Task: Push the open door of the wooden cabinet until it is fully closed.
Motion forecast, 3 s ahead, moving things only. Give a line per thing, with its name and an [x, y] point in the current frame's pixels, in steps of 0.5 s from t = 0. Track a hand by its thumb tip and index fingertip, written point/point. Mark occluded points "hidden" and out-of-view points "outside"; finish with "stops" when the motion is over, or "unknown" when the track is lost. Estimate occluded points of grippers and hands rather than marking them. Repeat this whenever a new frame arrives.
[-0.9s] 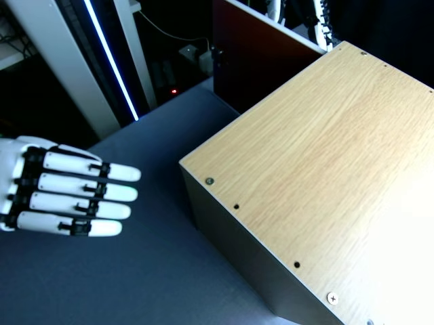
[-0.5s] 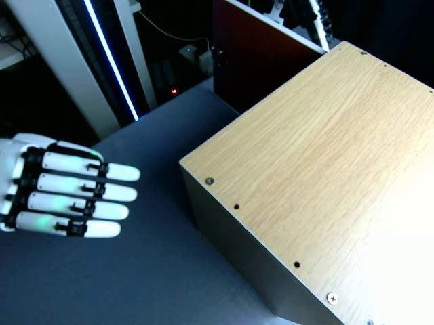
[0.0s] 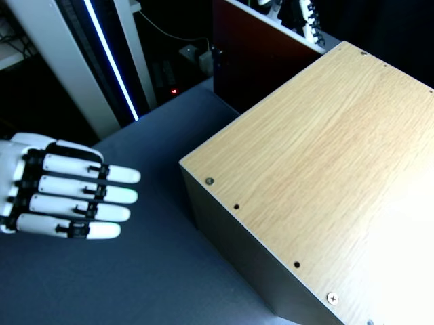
red-brown cabinet door: [261, 70] [253, 81] [244, 92] [236, 103] [235, 122] [250, 142] hidden
right robot hand: [261, 3]/[310, 49] [252, 12]/[294, 57] [243, 22]/[279, 65] [235, 31]/[263, 73] [228, 49]/[260, 85] [227, 55]/[257, 102] [228, 54]/[264, 104]

